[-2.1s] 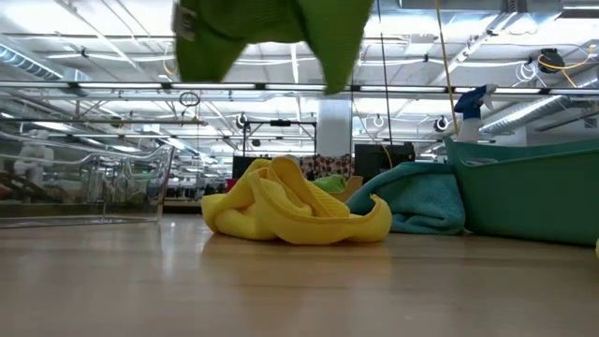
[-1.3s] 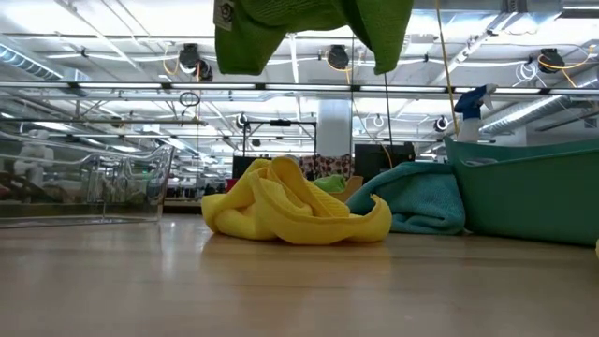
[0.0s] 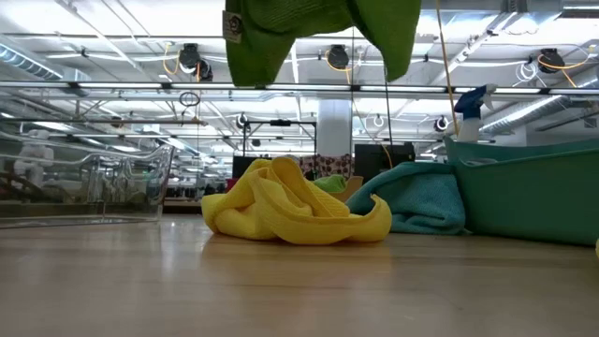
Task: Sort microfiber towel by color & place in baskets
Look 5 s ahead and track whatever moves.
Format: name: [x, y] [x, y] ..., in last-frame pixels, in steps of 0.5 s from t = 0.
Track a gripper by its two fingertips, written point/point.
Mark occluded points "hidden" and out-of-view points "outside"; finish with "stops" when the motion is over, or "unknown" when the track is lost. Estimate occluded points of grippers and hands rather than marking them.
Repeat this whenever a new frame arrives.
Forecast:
green microfiber towel: [322, 28] [320, 37] [305, 51] [311, 28] [307, 23] [304, 19] [301, 22] [313, 28] [326, 65] [316, 125] [316, 156]
robot's left gripper: outside outside [289, 7]/[289, 6] outside outside outside outside outside [216, 3]/[219, 10] [247, 51]/[238, 60] [257, 95]/[249, 103]
robot's right gripper: outside outside outside outside outside outside outside [314, 3]/[316, 5] [327, 56]/[328, 55] [304, 132]/[305, 132] [305, 187]/[306, 186]

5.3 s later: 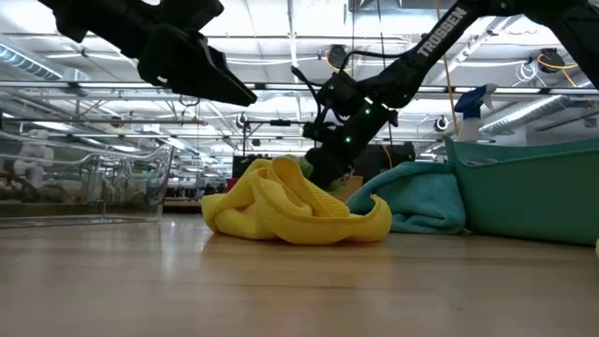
robot's right gripper: [304, 193]/[306, 192] [307, 174]/[315, 171] [307, 174]/[312, 173] [314, 163]/[322, 162] [287, 151]/[291, 152] [291, 192]/[292, 192] [295, 155]/[295, 155] [293, 187]/[295, 187] [293, 149]/[301, 152] [296, 193]/[297, 193] [302, 147]/[305, 148]

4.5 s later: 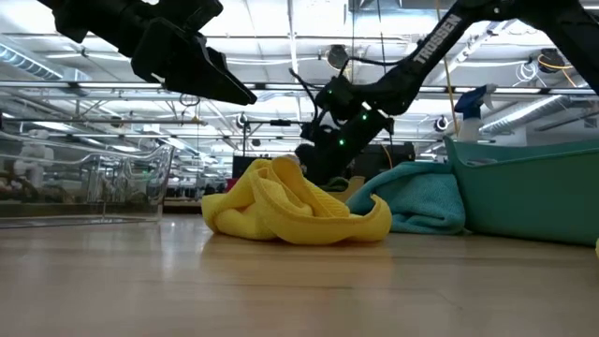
green microfiber towel: [315, 183] [315, 183] [315, 183] [318, 175] [321, 161] [319, 170] [316, 179] [314, 183] stops
robot's left gripper: [256, 100]/[249, 103] [256, 100]/[249, 103] [257, 100]/[248, 102] [256, 101]/[247, 104] [252, 105]/[242, 105] [249, 108]/[237, 109] stops
robot's right gripper: [296, 193]/[297, 193] [302, 147]/[305, 148] [303, 188]/[303, 188] [304, 154]/[304, 154] [307, 144]/[307, 144] [306, 198]/[308, 198] [310, 140]/[318, 141] [296, 184]/[296, 184] [296, 174]/[296, 174] [314, 189]/[314, 189] [315, 171]/[315, 171]

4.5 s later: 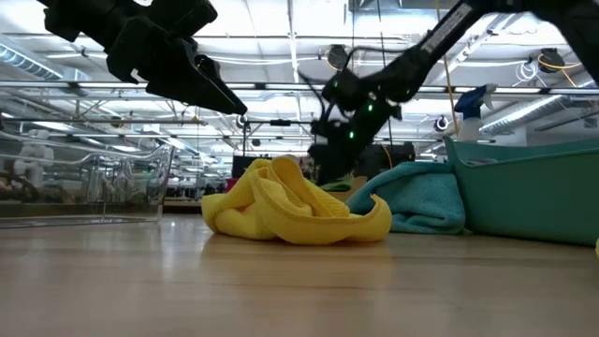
yellow microfiber towel: [290, 207] [290, 207] [290, 207] [290, 207] [290, 207] [290, 207] [291, 209] [295, 203] [308, 204] [314, 209] [305, 216]
robot's left gripper: [247, 111]/[234, 113] [247, 111]/[234, 112] [245, 110]/[233, 109] [234, 88]/[212, 71] [210, 71]/[175, 42] [215, 72]/[185, 47] [214, 72]/[185, 48] [214, 72]/[185, 48] [215, 77]/[186, 53] [227, 106]/[198, 90] [233, 92]/[204, 72]
robot's right gripper: [314, 189]/[314, 189] [315, 171]/[315, 171] [321, 123]/[321, 123] [340, 92]/[341, 93] [357, 141]/[353, 153] [297, 157]/[311, 156] [306, 186]/[310, 182] [311, 193]/[311, 193] [333, 158]/[332, 159] [359, 137]/[349, 140] [299, 248]/[309, 238]

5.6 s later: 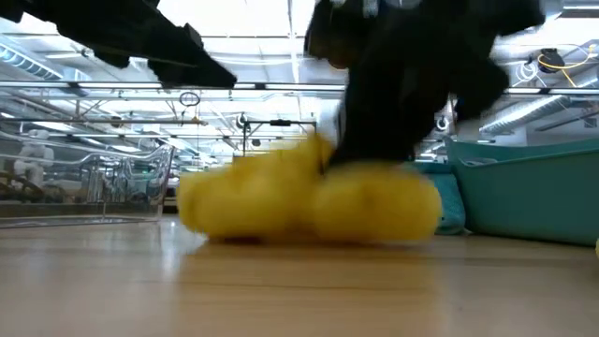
yellow microfiber towel: [307, 195] [292, 51] [234, 11] [217, 17] [256, 15] [349, 17] [439, 53] [518, 111] [543, 137] [546, 168] [551, 179]
robot's left gripper: [236, 85]/[204, 66] outside outside outside outside outside outside outside outside outside outside
robot's right gripper: [309, 194]/[309, 194] outside outside outside outside outside [515, 6]/[515, 7] [563, 83]/[563, 84] [521, 125]/[520, 125] [531, 168]/[530, 168] [549, 199]/[542, 194]

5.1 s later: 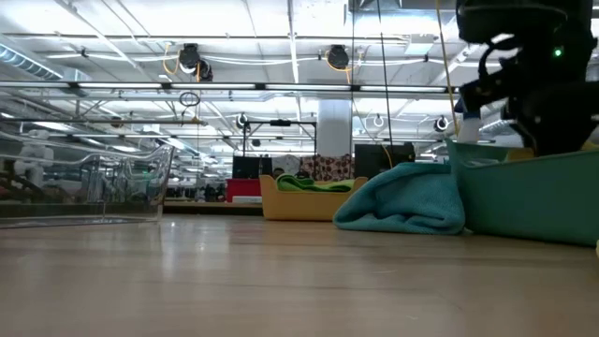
yellow microfiber towel: [597, 248] [597, 248] [597, 248] [597, 248] hidden hidden hidden hidden [589, 253] [530, 140] [370, 56]
teal plastic basket: [536, 192] [536, 192] [536, 192] [536, 192] [531, 179] [522, 164] [527, 177] [533, 190] stops
robot's right gripper: [546, 190]/[539, 185] [568, 141]/[560, 143] outside outside outside outside outside outside outside outside outside

